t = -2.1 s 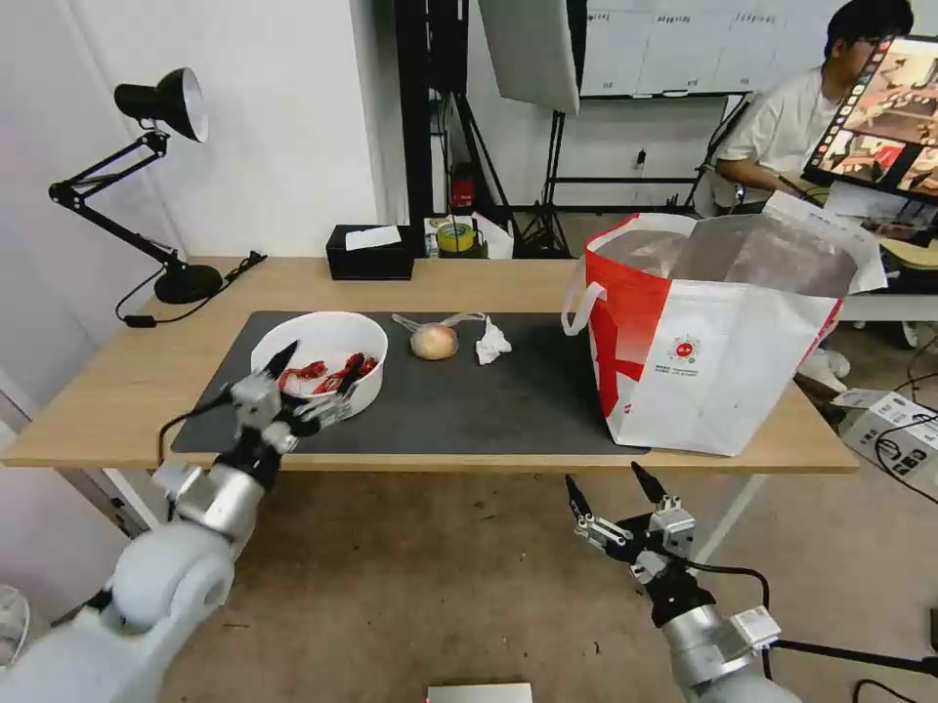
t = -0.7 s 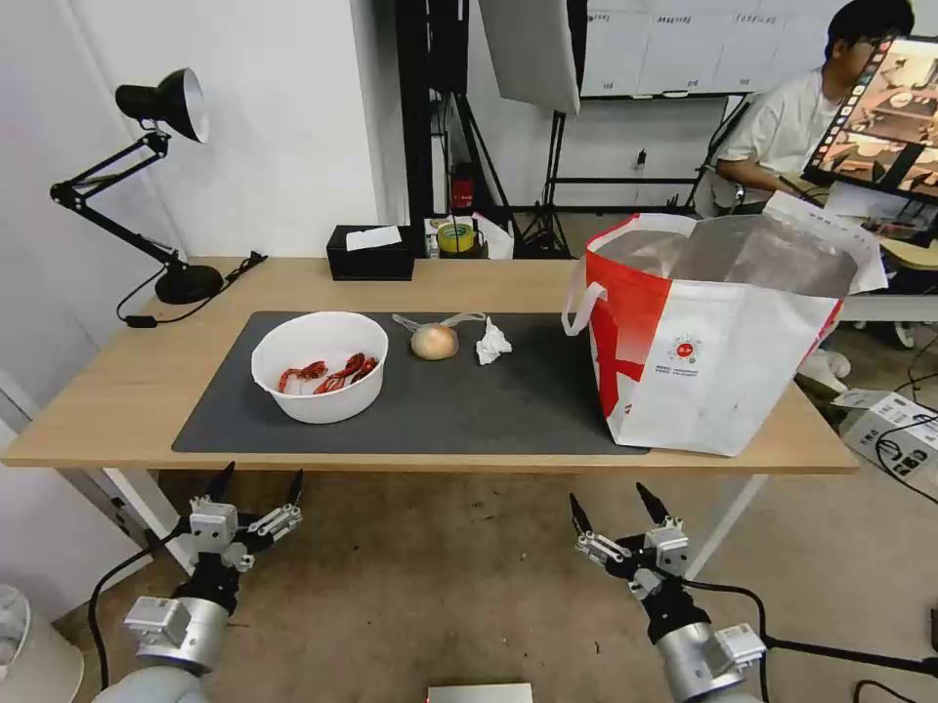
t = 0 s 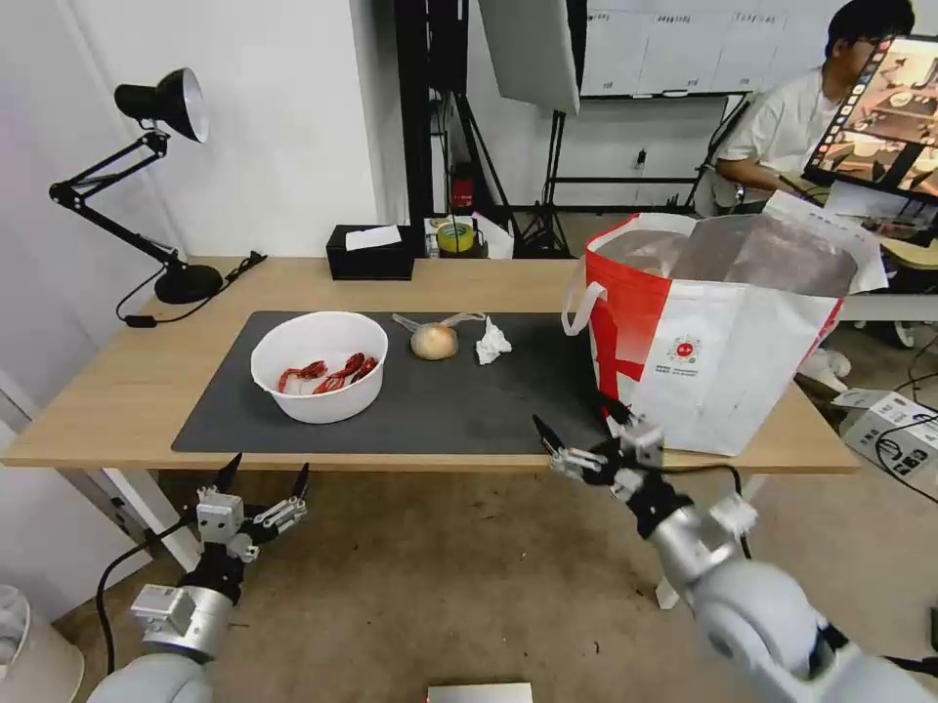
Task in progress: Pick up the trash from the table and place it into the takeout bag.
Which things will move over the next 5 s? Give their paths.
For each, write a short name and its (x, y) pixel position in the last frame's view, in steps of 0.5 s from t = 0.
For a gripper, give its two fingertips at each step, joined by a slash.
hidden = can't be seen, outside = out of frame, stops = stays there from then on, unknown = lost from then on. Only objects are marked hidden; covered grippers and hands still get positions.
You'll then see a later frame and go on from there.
crumpled white tissue: (492, 343) (492, 343) (492, 343) (492, 343) hidden hidden hidden hidden (506, 336) (518, 320) (545, 272)
robot's left gripper: (238, 458)/(308, 467) (226, 460)/(297, 467) (226, 460)/(297, 467) (231, 464)/(300, 471) (239, 464)/(308, 472) (243, 467)/(312, 475) (250, 470)/(318, 479) stops
robot's right gripper: (592, 393)/(534, 419) (530, 351)/(476, 369) (516, 334)/(462, 340) (521, 340)/(470, 345) (514, 339)/(464, 344) (513, 346)/(463, 351) (503, 345)/(469, 348) (495, 349)/(488, 349) (502, 352)/(502, 352) (511, 327)/(511, 327) (521, 301)/(521, 301)

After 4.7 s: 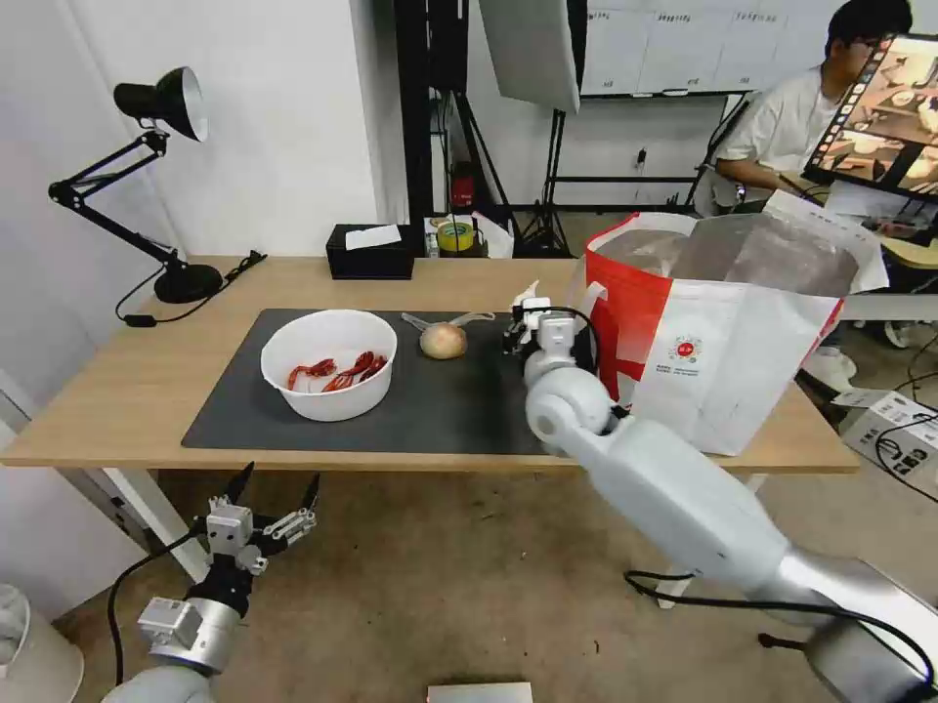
crumpled white tissue: (528, 306) (557, 249) (657, 229) (737, 214) hidden hidden hidden hidden hidden hidden hidden
robot's left gripper: (251, 467)/(319, 477) (249, 468)/(318, 478) (256, 467)/(325, 478) (262, 468)/(331, 480) (260, 467)/(329, 478) (258, 465)/(328, 476) (262, 461)/(332, 471) (262, 468)/(331, 478) (265, 476)/(334, 486) stops
robot's right gripper: (518, 317)/(518, 317) (543, 274)/(543, 274) (679, 198)/(678, 198) (729, 220)/(708, 218) (743, 234)/(676, 226) (718, 228)/(640, 224) (650, 303)/(579, 314) (674, 420)/(604, 431) (661, 481)/(595, 491) (654, 484)/(589, 493) (629, 435)/(563, 449)

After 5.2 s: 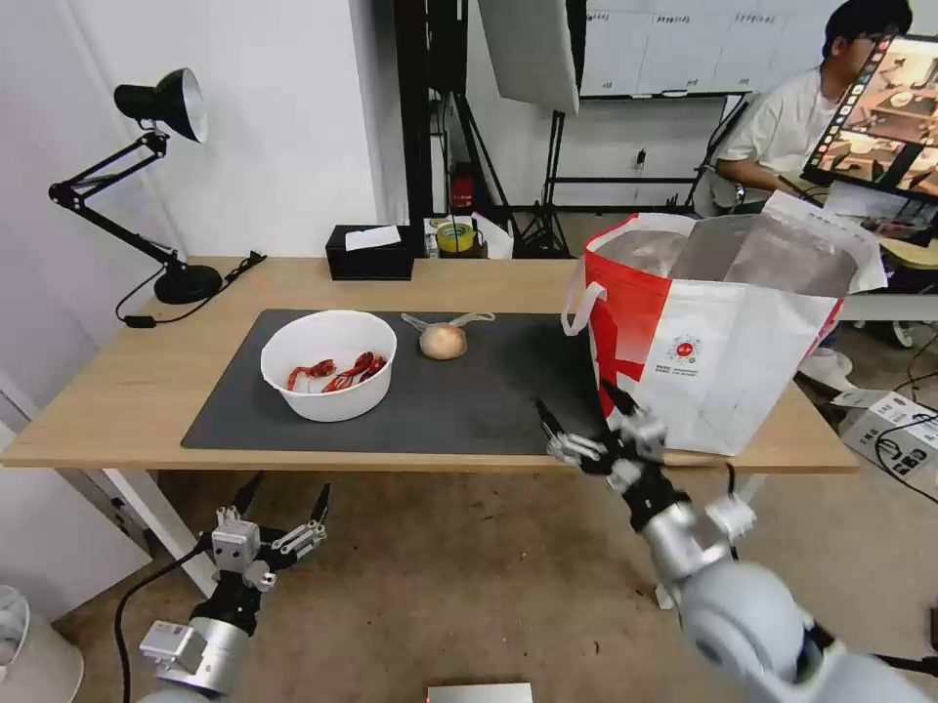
onion in mesh net: (444, 338) (444, 338) (444, 338) (444, 338) (447, 335) (452, 328) (465, 316) (554, 276) (644, 236) (715, 204) hidden
robot's left gripper: (259, 476)/(329, 487) (250, 474)/(320, 484) (247, 474)/(316, 483) (243, 473)/(313, 483) (238, 472)/(309, 482) (236, 467)/(307, 477) (238, 465)/(309, 476) (250, 468)/(320, 480) (257, 472)/(328, 484) (266, 474)/(336, 488) (268, 475)/(337, 489)
robot's right gripper: (600, 381)/(537, 402) (533, 311)/(477, 330) (472, 296)/(421, 306) (455, 316)/(409, 332) (459, 329)/(415, 348) (457, 341)/(430, 352) (462, 323)/(456, 325) (545, 253)/(539, 255) (723, 190)/(716, 189) (727, 217)/(699, 216) (747, 226)/(677, 224)

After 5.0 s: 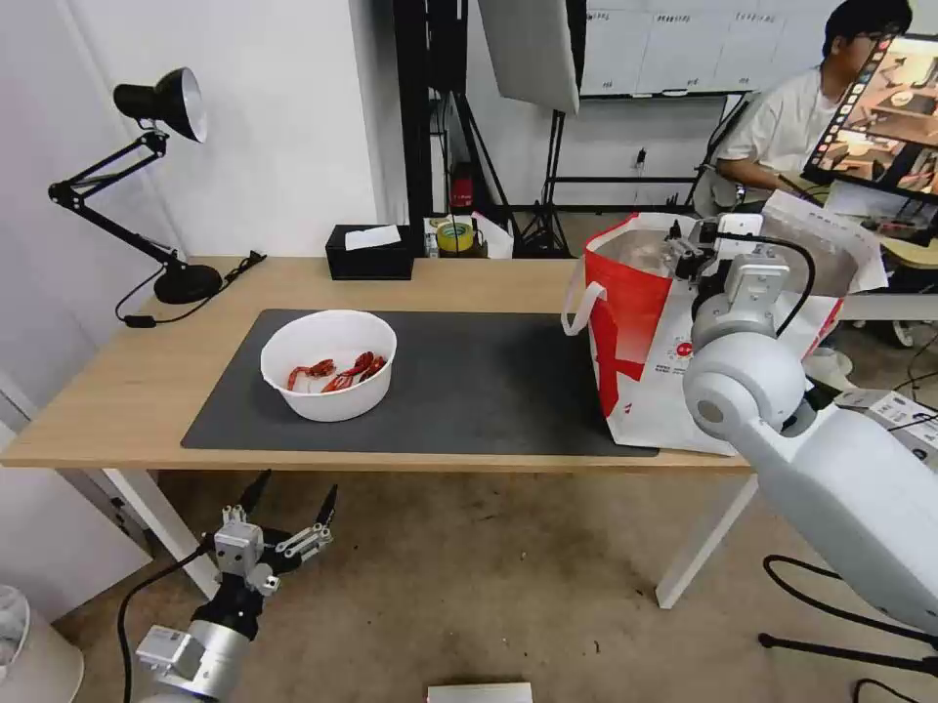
robot's left gripper: (268, 475)/(337, 489) (271, 470)/(340, 485) (272, 466)/(342, 481) (273, 470)/(344, 484) (279, 475)/(348, 491) (279, 479)/(349, 495) (269, 452)/(338, 467) (232, 354)/(300, 365) (207, 331)/(264, 328) (236, 356)/(285, 345) (252, 355)/(302, 343)
robot's right gripper: (747, 226)/(677, 224) (762, 226)/(677, 224) (673, 237)/(597, 249) (632, 359)/(568, 387) (642, 483)/(582, 505) (648, 471)/(586, 490) stops

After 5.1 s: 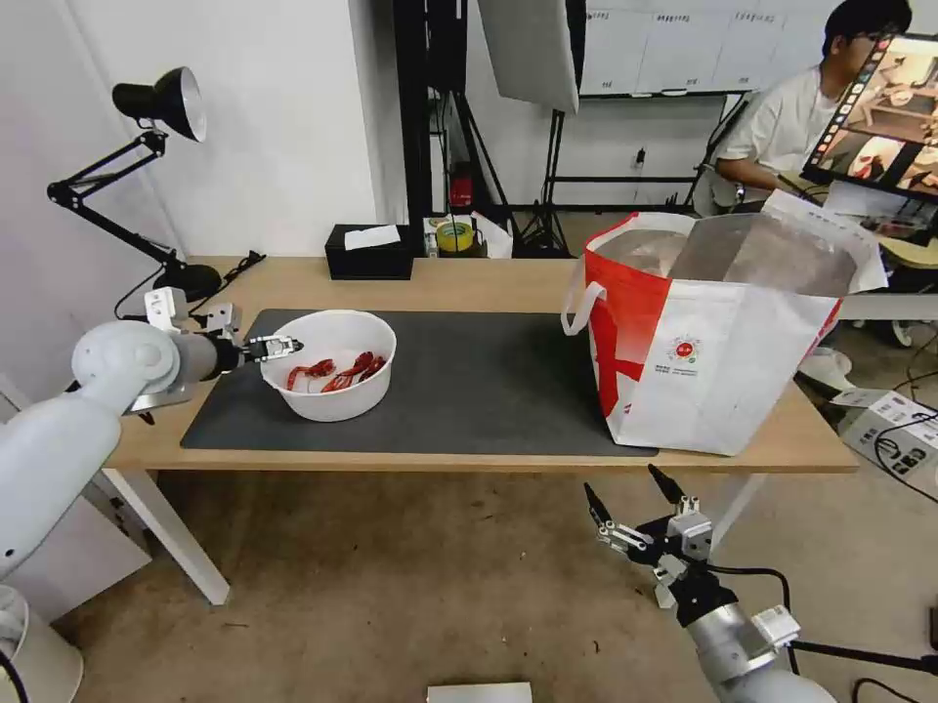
white bowl with crayfish: (330, 365) (330, 365) (333, 369) (355, 355) (408, 304) (491, 261) (540, 210) (617, 205) (681, 198) (691, 192) (692, 219)
robot's left gripper: (252, 355)/(303, 343) (269, 360)/(302, 352) (286, 364)/(290, 363) (297, 349)/(297, 349) (363, 275)/(363, 275) (435, 244)/(436, 244) (495, 175)/(496, 175) (590, 167)/(591, 167) (601, 182)/(601, 182) (608, 168)/(608, 168) (620, 188)/(620, 188)

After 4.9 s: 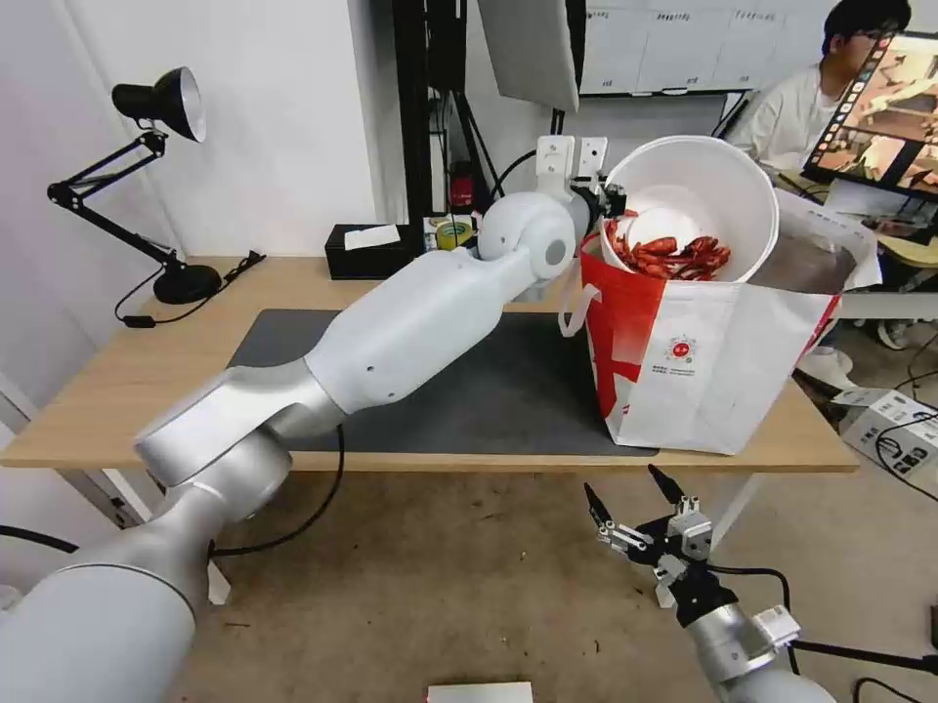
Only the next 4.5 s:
robot's left gripper: (617, 184)/(617, 184) (637, 197)/(637, 197) (628, 219)/(661, 223) (570, 203)/(635, 212) (433, 217)/(493, 235) (312, 273)/(374, 296) (270, 307)/(339, 327) (215, 384)/(288, 392) (200, 448)/(274, 449) (220, 478)/(292, 481)

